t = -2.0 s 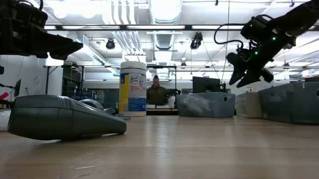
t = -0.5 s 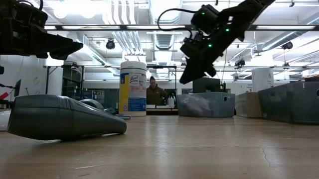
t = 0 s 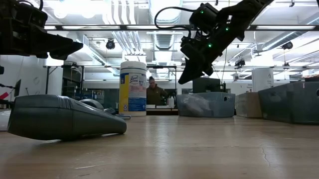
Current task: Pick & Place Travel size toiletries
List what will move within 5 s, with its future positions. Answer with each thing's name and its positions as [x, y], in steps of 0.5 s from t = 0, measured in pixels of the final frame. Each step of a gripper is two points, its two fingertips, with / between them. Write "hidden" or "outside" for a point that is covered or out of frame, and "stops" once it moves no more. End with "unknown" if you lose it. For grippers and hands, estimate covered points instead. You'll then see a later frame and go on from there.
blue and silver razor: [118, 114] [118, 114] [118, 114] [118, 114] [118, 114] [118, 114] [120, 115] [126, 116] [139, 116] [152, 117] [159, 118]
robot's left gripper: [82, 54]/[72, 51] [82, 54]/[72, 51] [83, 32]/[73, 26] [103, 52]/[97, 48] [125, 84]/[122, 85] [120, 97]/[122, 98] [112, 115]/[114, 119] [125, 112]/[126, 116] [136, 114]/[137, 120] [151, 114]/[150, 117] [163, 94]/[160, 94]
robot's right gripper: [179, 83]/[180, 83] [182, 87]/[183, 87] [193, 101]/[193, 101] [189, 98]/[189, 98] [189, 98]/[189, 99] [188, 98]/[189, 98] [188, 97]/[188, 98] [187, 97]/[189, 99] [186, 96]/[189, 99] [189, 92]/[190, 97] [193, 66]/[192, 71]

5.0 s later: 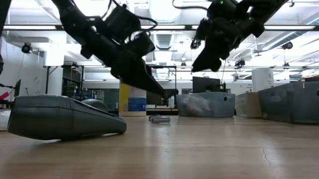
blue and silver razor: [159, 118] [159, 118] [159, 118] [159, 118] [159, 118] [159, 118] [160, 118] [160, 118] [171, 118] [191, 118] [195, 118]
robot's left gripper: [163, 94]/[160, 94] [149, 94]/[144, 94] [129, 105]/[127, 109] [122, 113]/[120, 117] [130, 107]/[130, 111] [144, 120]/[147, 123] [141, 100]/[144, 104] [135, 113]/[137, 116] [158, 121]/[161, 125] [182, 116]/[187, 120] [137, 81]/[138, 80]
robot's right gripper: [193, 66]/[192, 71] [194, 66]/[193, 69] [194, 69]/[194, 71] [192, 66]/[191, 68] [192, 65]/[191, 68] [192, 64]/[189, 68] [177, 64]/[174, 69] [185, 68]/[180, 73] [192, 61]/[187, 65] [195, 62]/[191, 65] [181, 59]/[179, 61]

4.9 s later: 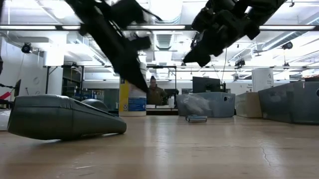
blue and silver razor: [195, 118] [195, 118] [195, 118] [195, 118] [195, 118] [195, 118] [194, 118] [194, 118] [201, 117] [206, 112] [211, 104]
robot's left gripper: [144, 89]/[145, 90] [113, 81]/[111, 78] [116, 96]/[113, 96] [122, 97]/[120, 97] [139, 90]/[137, 89] [128, 74]/[124, 72] [116, 61]/[111, 57] [114, 66]/[109, 63] [113, 68]/[108, 65] stops
robot's right gripper: [184, 58]/[182, 61] [168, 71]/[168, 72] [164, 66]/[163, 68] [168, 68]/[166, 71] [180, 78]/[180, 85] [188, 96]/[191, 99] [186, 109]/[192, 113] [182, 117]/[188, 119] [186, 122]/[190, 122] [191, 122]/[192, 122] [194, 106]/[194, 106]

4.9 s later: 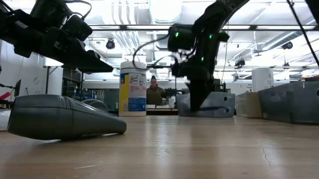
blue and silver razor: [210, 109] [214, 82] [215, 68] [215, 57] [224, 70] [238, 81] [250, 91] hidden hidden hidden hidden
robot's right gripper: [193, 111]/[194, 111] [199, 83]/[199, 83] [202, 55]/[202, 56] [203, 55]/[204, 55] [212, 68]/[213, 68] [230, 83]/[231, 83] [241, 90]/[242, 90] [240, 92]/[243, 92] [239, 91]/[245, 92] [233, 90]/[240, 91] [220, 76]/[224, 78]

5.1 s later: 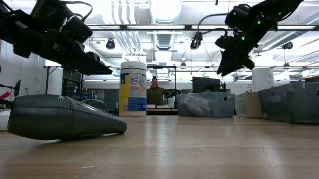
small grey toiletry bottle: [92, 113] [92, 113] [92, 113] [92, 113] [92, 113] [94, 113] [101, 113] [101, 113] [111, 114] [134, 114] [158, 114]
robot's left gripper: [111, 72]/[106, 69] [111, 72]/[106, 69] [112, 71]/[107, 68] [109, 74]/[103, 69] [86, 82]/[70, 77] [71, 112]/[52, 106] [69, 131]/[49, 131] [94, 122]/[86, 124] [105, 121]/[100, 123] [126, 122]/[120, 124] [165, 120]/[162, 125]
robot's right gripper: [217, 74]/[221, 76] [211, 67]/[212, 68] [204, 57]/[204, 58] [200, 84]/[200, 86] [200, 91]/[199, 93] [200, 91]/[200, 92] [199, 91]/[199, 92] [198, 90]/[198, 91] [198, 89]/[197, 91] [194, 87]/[194, 87] [194, 86]/[194, 88]

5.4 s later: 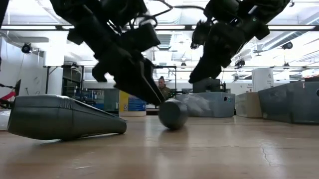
small grey toiletry bottle: [173, 114] [174, 114] [172, 114] [175, 114] [175, 114] [175, 114] [175, 114] [176, 114] [180, 115] stops
robot's left gripper: [161, 100]/[157, 103] [142, 85]/[137, 85] [122, 58]/[117, 54] [106, 56]/[98, 50] [103, 61]/[95, 56] [97, 69]/[88, 65] [100, 63]/[91, 58] [97, 44]/[88, 37] [84, 43]/[75, 38] [77, 47]/[68, 43] [78, 52]/[69, 49]
robot's right gripper: [190, 78]/[189, 82] [186, 59]/[176, 66] [179, 54]/[162, 62] [172, 80]/[155, 83] [182, 75]/[161, 80] [197, 83]/[169, 87] [194, 84]/[170, 87] [196, 100]/[169, 100] [201, 110]/[167, 109] [197, 114]/[170, 113] [195, 122]/[174, 120]

